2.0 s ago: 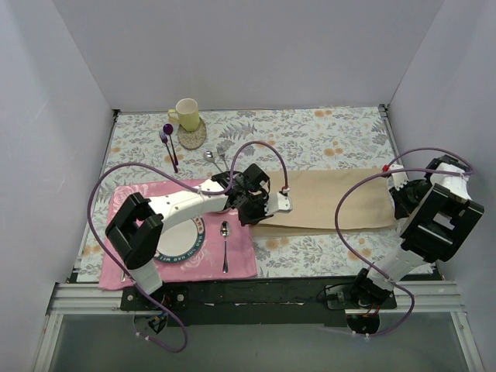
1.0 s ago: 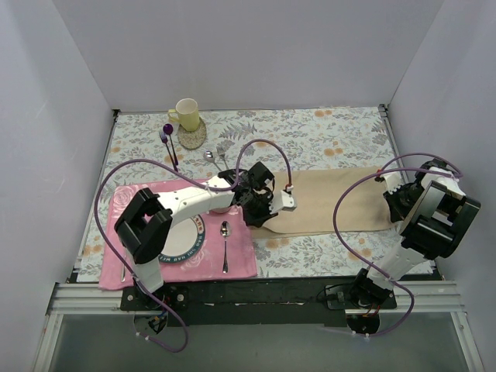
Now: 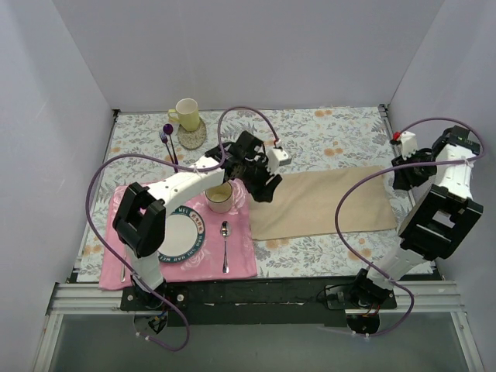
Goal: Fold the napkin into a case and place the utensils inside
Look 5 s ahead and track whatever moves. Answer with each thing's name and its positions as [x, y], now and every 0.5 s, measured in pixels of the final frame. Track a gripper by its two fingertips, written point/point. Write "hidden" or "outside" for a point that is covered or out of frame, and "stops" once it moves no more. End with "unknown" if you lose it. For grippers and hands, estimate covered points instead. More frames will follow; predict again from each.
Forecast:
robot's left gripper: [265, 190]/[272, 201] [265, 187]/[269, 192] [256, 190]/[258, 193] [260, 169]/[269, 176] [284, 175]/[290, 180] [269, 175]/[274, 178] [266, 163]/[275, 169] [268, 184]/[275, 191] [268, 175]/[273, 179] [251, 163]/[262, 169] [254, 173]/[262, 177]
robot's right gripper: [393, 187]/[400, 182] [362, 176]/[365, 174] [370, 178]/[371, 177] [380, 187]/[386, 184] [331, 174]/[332, 173] [330, 180]/[331, 180] [374, 186]/[377, 184] [383, 187]/[386, 185] [391, 200]/[395, 198] [387, 192]/[398, 189] [389, 212]/[400, 212]

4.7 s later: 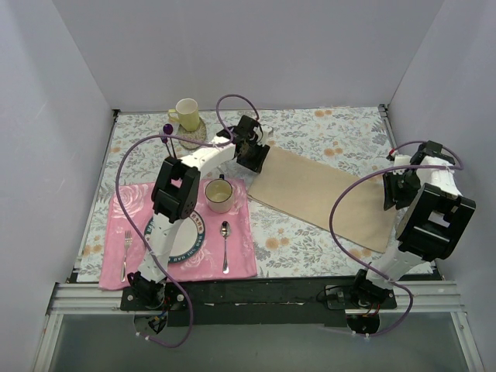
beige cloth napkin: [325, 198] [325, 198] [321, 195] [324, 197] [331, 200] [342, 205] [341, 204] [329, 198] [316, 192] [308, 188] [308, 188]
robot's left gripper: [252, 168]/[261, 172] [256, 174]/[262, 177] [255, 168]/[256, 169] [264, 167]/[265, 168] [310, 181]/[311, 182] [330, 209]/[341, 217] [288, 177]/[298, 181] [296, 201]/[297, 202] [259, 155]/[271, 165] [281, 163]/[289, 175] [277, 168]/[289, 179]
robot's right gripper: [385, 208]/[396, 208] [390, 218]/[401, 218] [384, 215]/[399, 216] [380, 215]/[396, 217] [380, 210]/[395, 213] [374, 211]/[385, 213] [379, 196]/[388, 198] [379, 183]/[391, 184] [373, 177]/[394, 171] [351, 179]/[361, 176] [335, 176]/[346, 174]

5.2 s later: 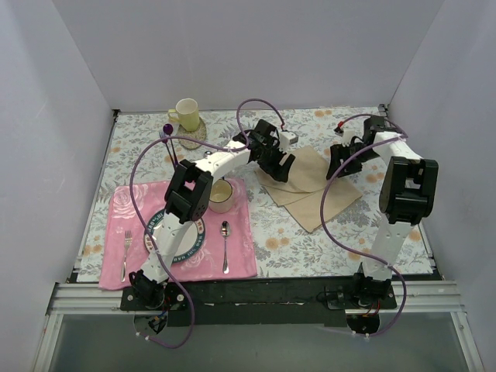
robot's left gripper: [275, 171]/[287, 181] [278, 188]/[281, 193] [269, 184]/[270, 193] [284, 192]/[285, 204] [283, 201]/[284, 212] [283, 206]/[283, 208] [286, 203]/[286, 205] [309, 213]/[309, 215] [303, 223]/[303, 225] [268, 210]/[268, 211] [267, 211]/[267, 213]
robot's right gripper: [327, 178]/[338, 176] [329, 181]/[335, 180] [328, 180]/[333, 180] [328, 178]/[333, 177] [329, 177]/[331, 177] [328, 175]/[328, 175] [329, 168]/[329, 168] [349, 170]/[349, 170] [346, 193]/[346, 193] [328, 210]/[328, 210] [329, 209]/[329, 209]

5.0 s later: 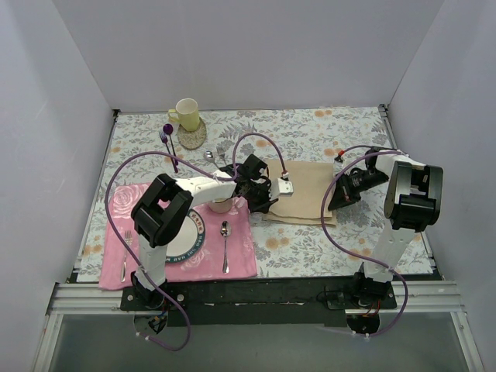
robot's left gripper: [267, 211]/[267, 213] [271, 204]/[271, 206] [270, 220]/[270, 222] [269, 221]/[269, 223] [271, 213]/[271, 215] [266, 207]/[270, 221] [278, 192]/[283, 208] [290, 188]/[294, 205] [295, 185]/[301, 201] [295, 186]/[300, 201] [292, 189]/[297, 203]
robot's right gripper: [329, 209]/[329, 209] [333, 204]/[333, 204] [333, 219]/[333, 219] [333, 214]/[333, 214] [334, 207]/[334, 207] [332, 196]/[339, 197] [331, 170]/[336, 171] [329, 164]/[333, 165] [326, 160]/[336, 160] [322, 163]/[328, 159] [324, 173]/[324, 173]

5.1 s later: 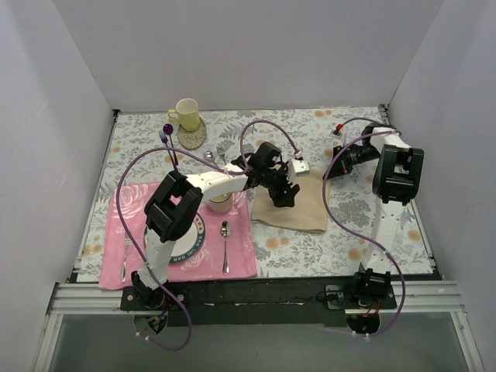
beige cloth napkin: [291, 198] [294, 197] [297, 195] [304, 192] [304, 192] [306, 194] [304, 194] [304, 194] [305, 202] [304, 207] [303, 207]
robot's left gripper: [291, 192]/[295, 206] [291, 200]/[293, 210] [296, 197]/[299, 208] [278, 193]/[282, 202] [277, 209]/[279, 214] [285, 217]/[288, 226] [282, 150]/[294, 175] [265, 187]/[269, 195] [267, 212]/[269, 219] [272, 201]/[274, 209] [270, 207]/[272, 212]
robot's right gripper: [323, 179]/[323, 179] [325, 181]/[325, 181] [327, 171]/[331, 175] [339, 155]/[343, 154] [326, 205]/[327, 205] [328, 183]/[333, 180] [329, 156]/[344, 142] [328, 200]/[332, 198] [326, 202]/[329, 200] [327, 194]/[331, 191] [340, 209]/[341, 208]

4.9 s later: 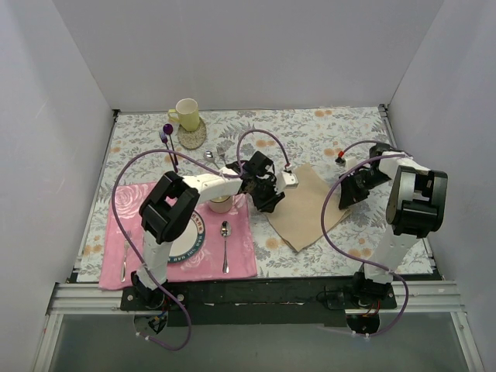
robot's left gripper: [270, 206]/[272, 212] [266, 207]/[267, 212] [265, 205]/[267, 215] [281, 236]/[277, 249] [288, 243]/[283, 254] [289, 249]/[287, 253] [292, 240]/[292, 242] [297, 188]/[297, 190] [297, 175]/[298, 177] [299, 175]/[300, 181] [272, 155]/[280, 167]
robot's right gripper: [340, 208]/[341, 207] [342, 215]/[343, 215] [345, 220]/[348, 218] [328, 198]/[332, 197] [323, 191]/[327, 190] [315, 186]/[323, 184] [312, 179]/[322, 177] [315, 174]/[323, 172] [311, 173]/[317, 169] [311, 178]/[316, 172] [305, 170]/[308, 165]

